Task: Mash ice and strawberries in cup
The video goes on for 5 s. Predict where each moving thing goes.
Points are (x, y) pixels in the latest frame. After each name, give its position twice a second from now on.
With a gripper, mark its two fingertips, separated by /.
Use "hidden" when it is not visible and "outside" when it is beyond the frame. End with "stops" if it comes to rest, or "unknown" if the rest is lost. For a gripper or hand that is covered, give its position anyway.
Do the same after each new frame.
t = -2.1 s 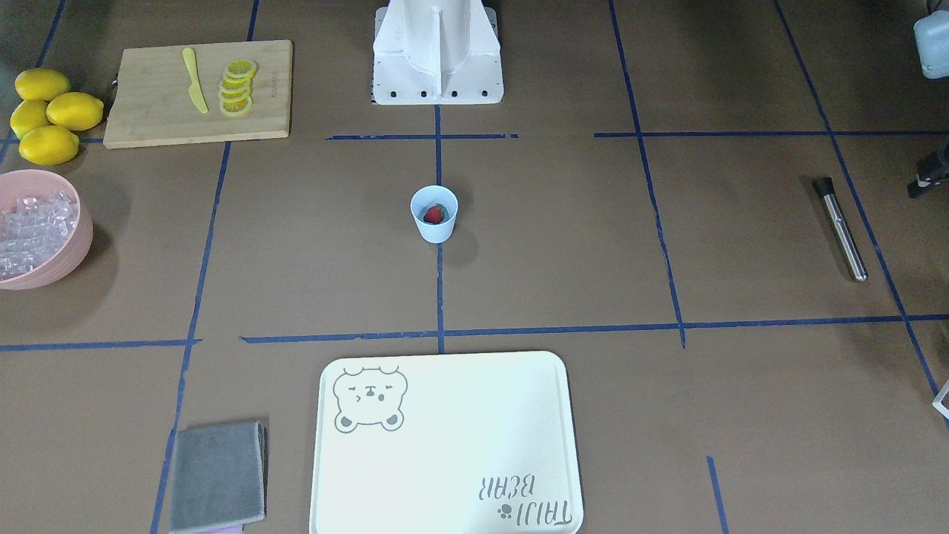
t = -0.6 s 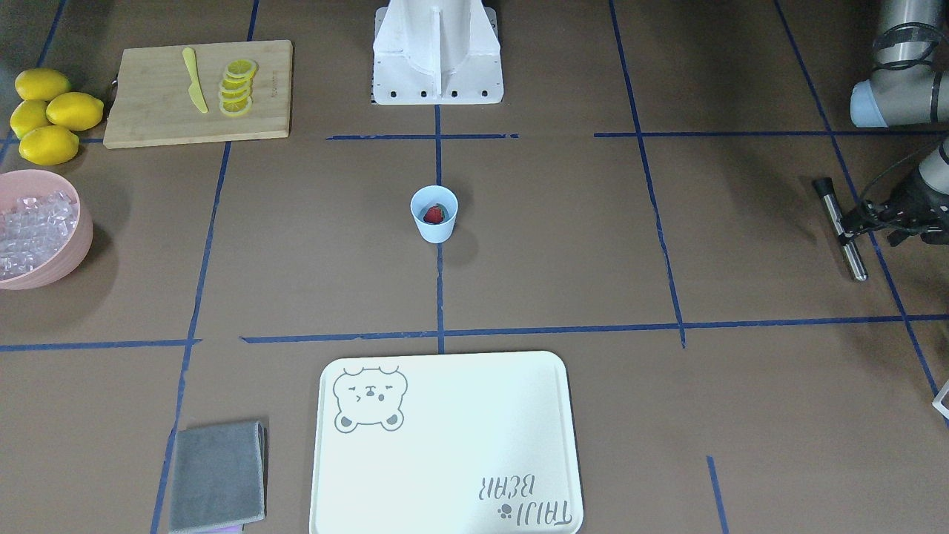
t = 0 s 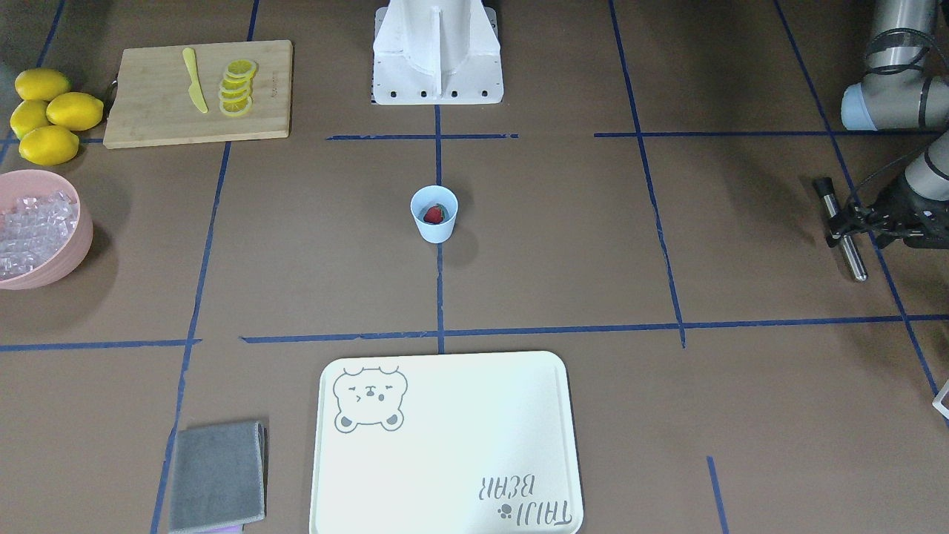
steel muddler with black tip: (841, 228) (832, 233) (823, 237) (795, 239) (689, 235) (601, 213) (529, 176) (457, 138) (448, 146) (439, 153) (429, 158)
robot's left gripper: (877, 245)/(831, 244) (856, 251)/(832, 249) (843, 254)/(828, 253) (811, 270)/(794, 263) (693, 274)/(679, 260) (578, 223)/(569, 206) (490, 162)/(482, 145) (451, 137)/(443, 120) (438, 141)/(430, 125) (434, 156)/(426, 141) (422, 157)/(414, 143)

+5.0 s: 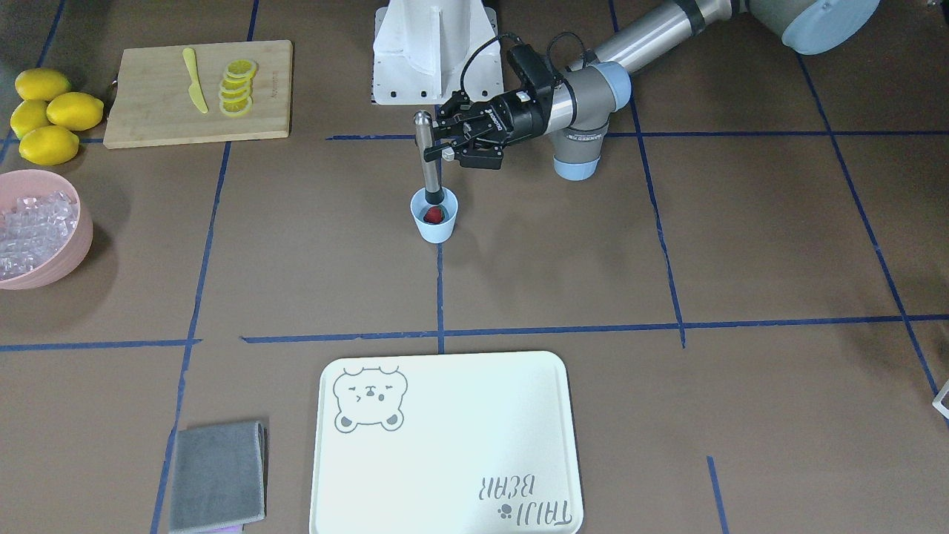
steel muddler with black tip: (429, 159) (428, 160) (423, 155) (412, 135) (400, 115) (422, 125) (454, 142) (509, 169) (627, 221) (724, 232) (806, 216)
robot's left gripper: (421, 157)/(414, 142) (420, 157)/(412, 143) (419, 158)/(412, 144) (418, 151)/(410, 137) (393, 118)/(383, 104) (389, 102)/(378, 88) (419, 128)/(408, 117) (490, 187)/(476, 178) (617, 246)/(600, 238) (784, 256)/(761, 251) (880, 246)/(858, 245)

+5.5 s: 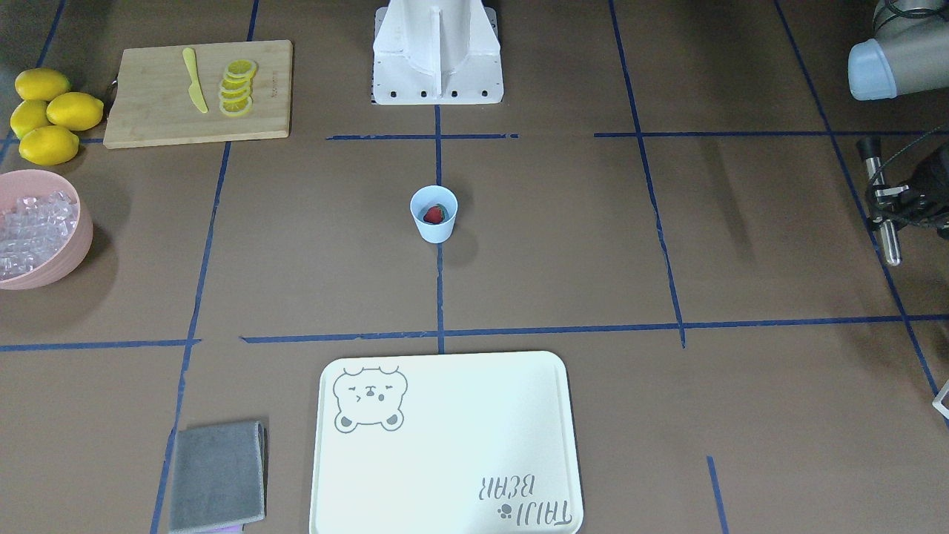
steel muddler with black tip: (881, 202) (882, 223) (873, 232) (861, 238) (851, 245) stops
robot's left gripper: (890, 228)/(872, 227) (894, 248)/(878, 248) (891, 260)/(875, 261) (877, 261)/(855, 261) (892, 259)/(844, 257) (922, 257)/(869, 250) outside outside outside stops

